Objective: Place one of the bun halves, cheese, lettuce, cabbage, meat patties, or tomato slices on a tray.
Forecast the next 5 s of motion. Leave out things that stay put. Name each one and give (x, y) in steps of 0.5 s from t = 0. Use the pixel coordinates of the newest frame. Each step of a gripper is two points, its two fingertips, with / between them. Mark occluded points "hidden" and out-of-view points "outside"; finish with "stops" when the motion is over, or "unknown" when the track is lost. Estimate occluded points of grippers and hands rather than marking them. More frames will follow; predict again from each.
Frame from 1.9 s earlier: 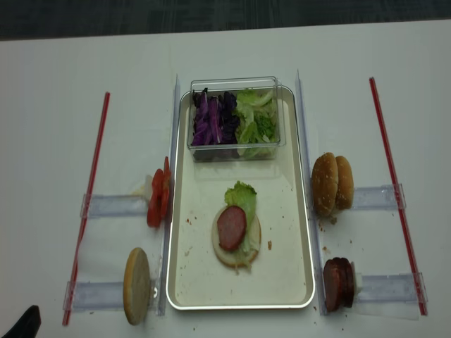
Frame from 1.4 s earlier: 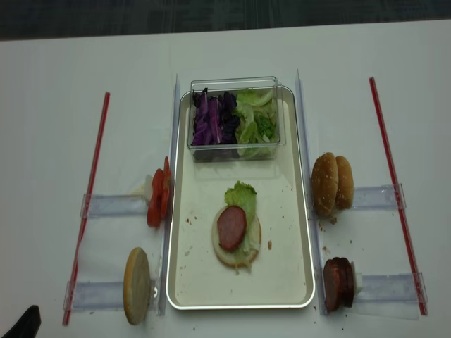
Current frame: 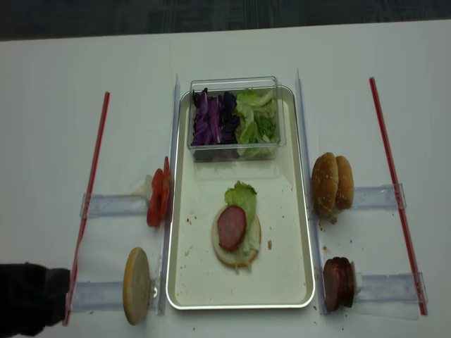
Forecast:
black robot gripper: (14, 327)/(59, 320) (46, 205)/(88, 202) (73, 117)/(110, 116) (91, 90)/(124, 89) (109, 92)/(140, 91) (147, 97)/(176, 97) (192, 107)/(218, 107) (203, 121)/(225, 119) (209, 126)/(222, 125) (211, 125)/(219, 125) (213, 120)/(218, 120)

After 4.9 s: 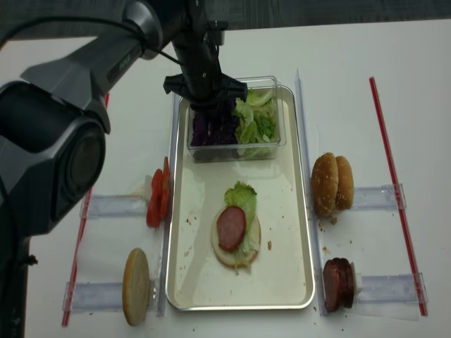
purple cabbage strip: (215, 119) (217, 103) (224, 106) (225, 129) (227, 173) (234, 202) (233, 209) (231, 216) stops
black robot gripper: (212, 123)/(217, 123) (215, 106)/(220, 106) (224, 109)/(229, 109) (225, 136)/(230, 136) (228, 182)/(233, 182) (235, 209)/(240, 209) (235, 216)/(240, 216) (234, 222)/(239, 222) stops

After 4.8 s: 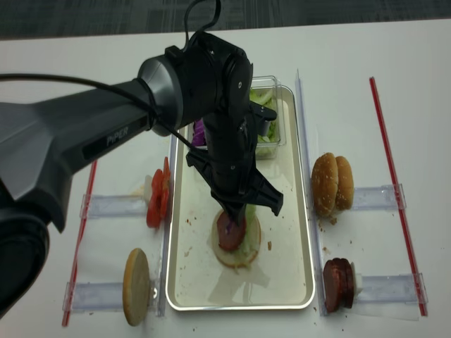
purple cabbage strip: (232, 218) (233, 218) (242, 219) (250, 220) stops
black robot gripper: (234, 224)/(240, 225) (232, 222)/(242, 225) (226, 218)/(246, 229) (221, 215)/(249, 232) (222, 210)/(252, 227) (225, 200)/(255, 217) (217, 182)/(248, 197) (174, 140)/(206, 149) (140, 120)/(173, 124) (115, 124)/(150, 127) (91, 129)/(126, 129)

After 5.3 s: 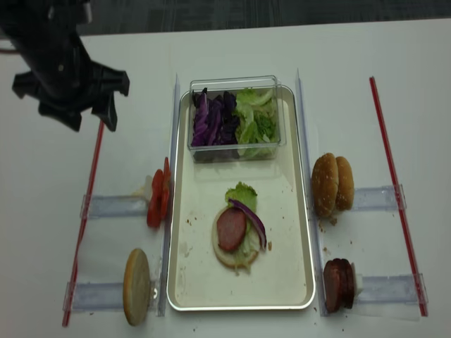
black robot gripper: (77, 131)/(113, 130) (38, 179)/(75, 179) (0, 247)/(16, 246) (0, 319)/(10, 322) (0, 310)/(19, 315) (0, 301)/(27, 308) (0, 299)/(29, 307) stops

